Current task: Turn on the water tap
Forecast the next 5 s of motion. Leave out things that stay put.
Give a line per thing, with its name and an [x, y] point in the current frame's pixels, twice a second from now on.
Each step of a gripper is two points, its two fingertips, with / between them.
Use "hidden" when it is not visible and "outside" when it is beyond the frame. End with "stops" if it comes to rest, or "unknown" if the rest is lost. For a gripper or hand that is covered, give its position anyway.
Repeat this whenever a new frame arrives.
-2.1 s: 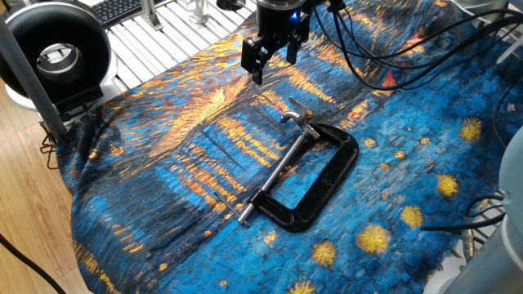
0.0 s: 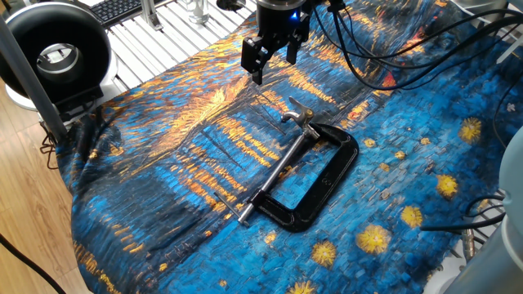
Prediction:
gripper: [259, 81]/[290, 64] [274, 77]/[274, 77] [263, 71]/[264, 71] [261, 69]/[261, 69] [261, 69]/[262, 69] [261, 70]/[262, 70] [262, 70]/[262, 70] [266, 70]/[266, 70] [274, 74]/[275, 73] [280, 80]/[280, 80] [283, 87]/[283, 87]

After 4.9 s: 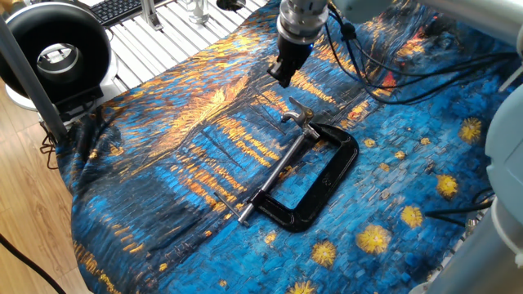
gripper: [282, 85]/[282, 85] [284, 91]/[284, 91] [284, 94]/[285, 94] [283, 97]/[283, 97] [282, 99]/[282, 99] [281, 92]/[281, 92] [285, 86]/[286, 86] [288, 90]/[288, 90] [287, 94]/[287, 94] [284, 97]/[284, 97] [280, 100]/[280, 100]

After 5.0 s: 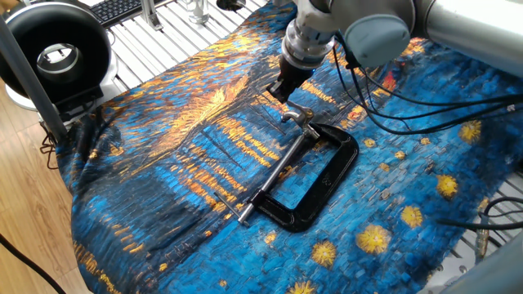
gripper: [280, 100]/[281, 100] [278, 104]/[278, 103] [278, 108]/[278, 107] [277, 98]/[277, 98] [282, 92]/[282, 92] [285, 98]/[285, 98] [287, 105]/[287, 105] [287, 112]/[287, 111] [289, 116]/[289, 116] stops

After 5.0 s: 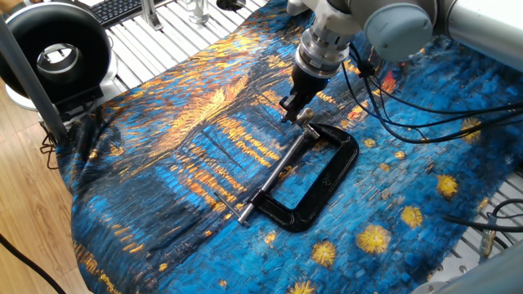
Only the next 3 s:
gripper: [289, 118]/[290, 118] [289, 118]/[290, 117] [292, 112]/[292, 112] [298, 89]/[298, 89] [285, 74]/[285, 74] [271, 73]/[271, 72] [269, 71]/[270, 71]

